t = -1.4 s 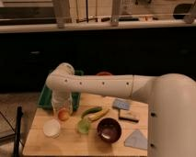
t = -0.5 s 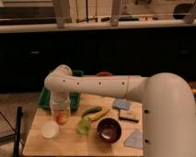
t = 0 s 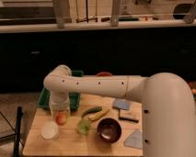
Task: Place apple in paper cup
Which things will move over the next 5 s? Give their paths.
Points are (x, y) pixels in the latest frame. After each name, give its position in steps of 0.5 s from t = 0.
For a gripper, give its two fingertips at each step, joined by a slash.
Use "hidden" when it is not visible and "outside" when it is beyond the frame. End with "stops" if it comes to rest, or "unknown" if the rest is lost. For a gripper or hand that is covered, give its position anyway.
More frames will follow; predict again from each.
red-yellow apple: (61, 118) (59, 117) (57, 116) (56, 117) (56, 119) (55, 122) (55, 124) (54, 127) (56, 129) (59, 131) (59, 132)
white paper cup: (50, 130) (50, 130) (51, 130) (51, 130) (52, 130) (52, 131) (52, 131) (52, 131) (55, 132) (57, 132) (58, 134)
robot's right gripper: (60, 119)/(58, 120) (60, 116)/(58, 117) (58, 116)/(55, 117) (52, 120)/(49, 121) (47, 125)/(44, 126) (47, 126)/(44, 127) (48, 127)/(46, 128) (51, 130)/(49, 131) (54, 131)/(52, 132) (58, 132)/(56, 133) (58, 133)/(56, 134)

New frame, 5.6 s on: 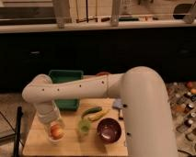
red-yellow apple: (57, 131) (54, 132) (52, 133) (52, 134) stops
white paper cup: (56, 135) (54, 136) (52, 136) stops
robot's right gripper: (55, 133)/(53, 134) (52, 133)/(50, 134) (54, 133)/(44, 139) (59, 129)/(34, 144) (59, 129)/(33, 144) (60, 128)/(34, 143) (61, 127)/(35, 142) stops

